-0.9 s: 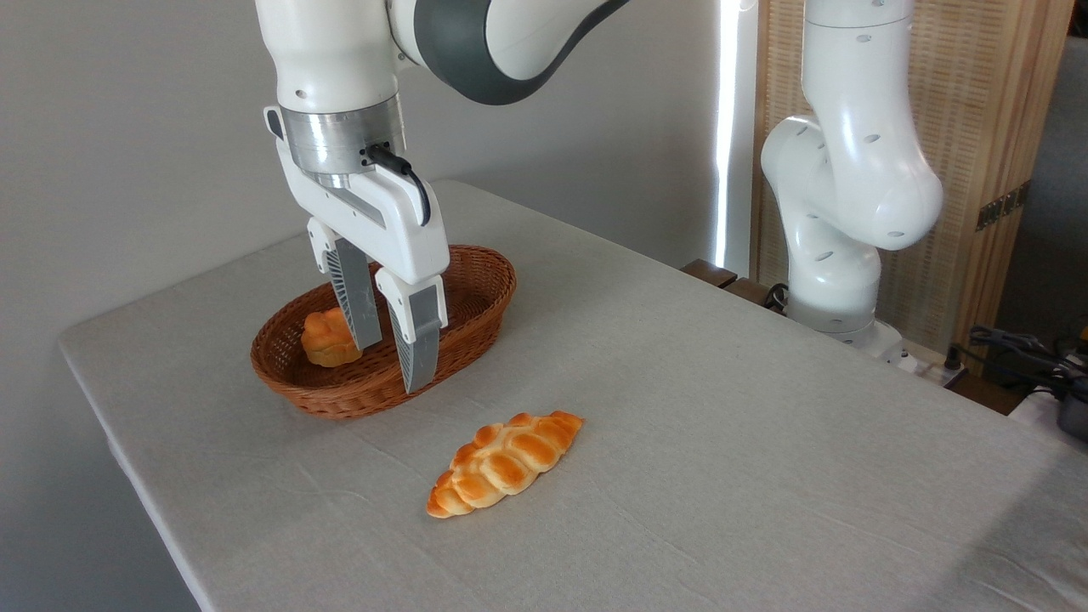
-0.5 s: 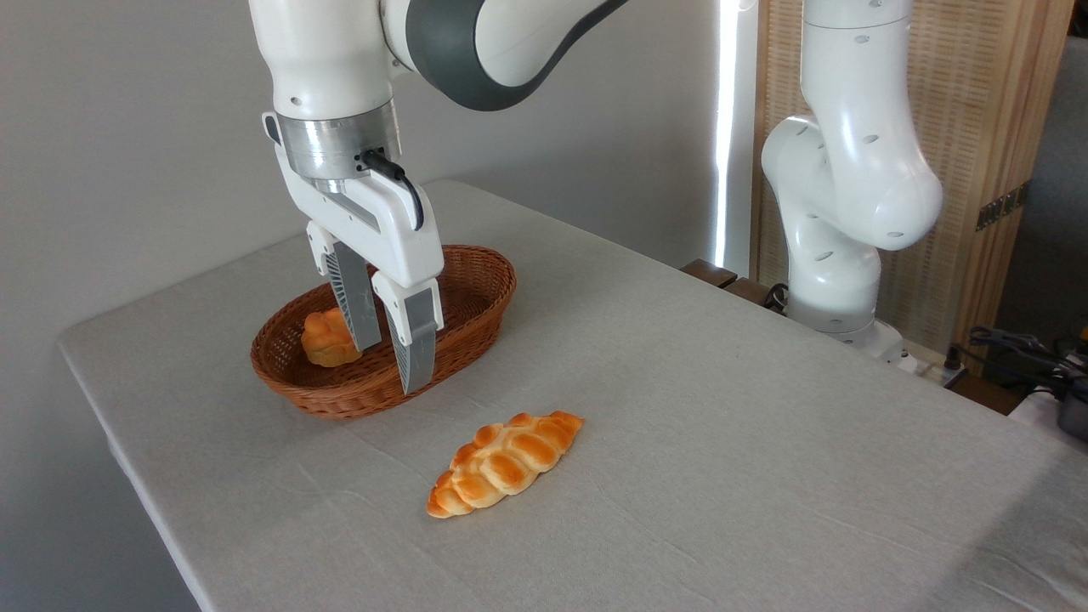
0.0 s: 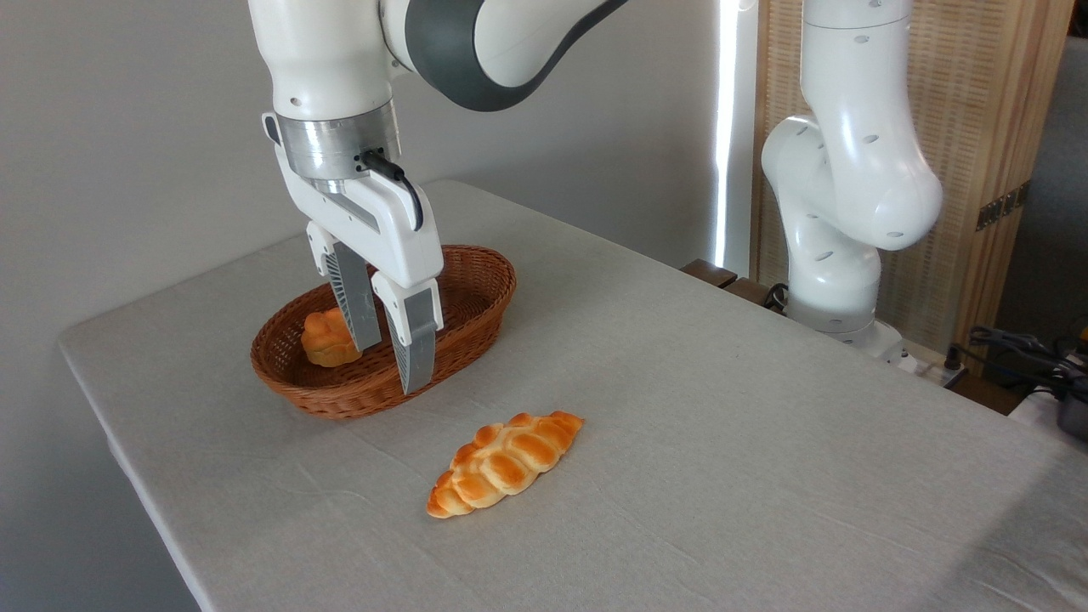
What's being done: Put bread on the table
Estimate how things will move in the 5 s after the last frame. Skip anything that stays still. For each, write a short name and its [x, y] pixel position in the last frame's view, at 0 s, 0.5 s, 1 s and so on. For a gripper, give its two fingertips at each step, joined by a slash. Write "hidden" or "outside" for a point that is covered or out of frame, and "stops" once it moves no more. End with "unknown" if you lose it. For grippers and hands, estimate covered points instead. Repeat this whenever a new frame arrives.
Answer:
golden muffin-shaped bread: [337, 337] [337, 337] [337, 337] [337, 337] [337, 337] [337, 338] [356, 335] [380, 330] [414, 333] [486, 367] [527, 387]
robot gripper: [411, 393]/[365, 348] [411, 393]/[365, 348] [389, 381]/[349, 339] [366, 369]/[333, 329] [351, 362]/[328, 328] [340, 359]/[329, 334] [358, 351]/[346, 329] [383, 342]/[366, 321] [417, 342]/[397, 321] [486, 379]/[472, 356] [500, 394]/[482, 360]

